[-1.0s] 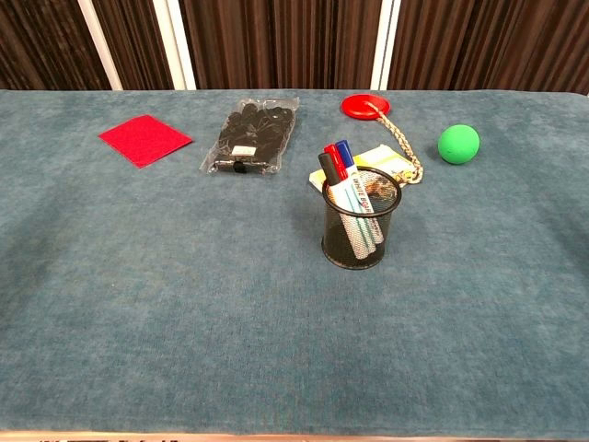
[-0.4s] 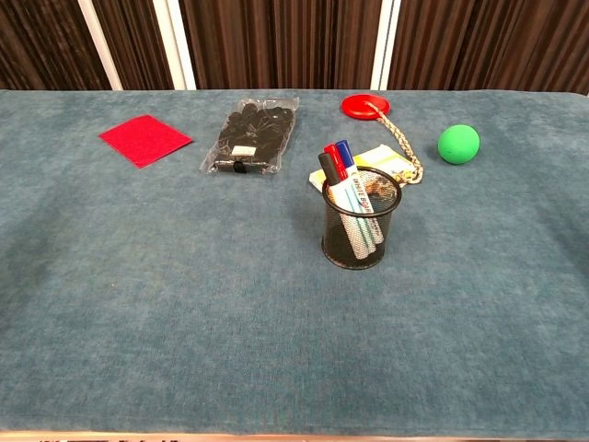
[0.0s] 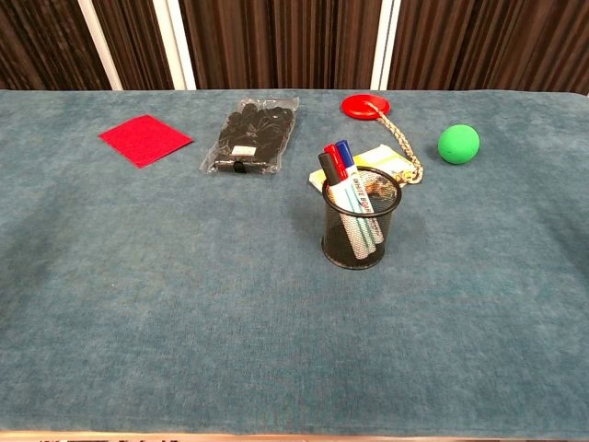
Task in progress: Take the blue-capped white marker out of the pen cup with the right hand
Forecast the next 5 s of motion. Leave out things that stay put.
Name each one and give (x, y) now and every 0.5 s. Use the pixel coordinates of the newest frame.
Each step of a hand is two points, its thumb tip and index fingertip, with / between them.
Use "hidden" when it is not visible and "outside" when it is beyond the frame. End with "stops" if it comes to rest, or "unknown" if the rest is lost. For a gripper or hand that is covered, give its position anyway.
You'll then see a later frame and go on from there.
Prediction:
blue-capped white marker: (361, 192) (361, 192) (361, 192) (361, 192) (361, 192) (361, 192) (361, 192) (360, 192) (366, 186) (409, 114) (454, 96)
right five-fingered robot hand: outside outside (542, 168)/(521, 60) (438, 145)/(422, 103) (382, 148)/(370, 132) (355, 166)/(350, 154) (350, 164)/(344, 150) (347, 168)/(347, 154) (357, 160)/(358, 146) (412, 80)/(415, 54) (465, 58)/(468, 28)

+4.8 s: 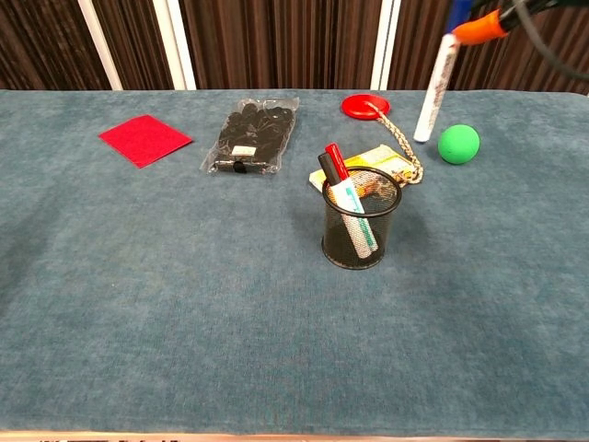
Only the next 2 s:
blue-capped white marker: (442, 71) (472, 133) (447, 172) (403, 203) (431, 203)
right five-fingered robot hand: (454, 33)/(460, 2) (482, 96)/(480, 68) (458, 155)/(446, 124) (440, 201)/(421, 137) (487, 139)/(470, 56)

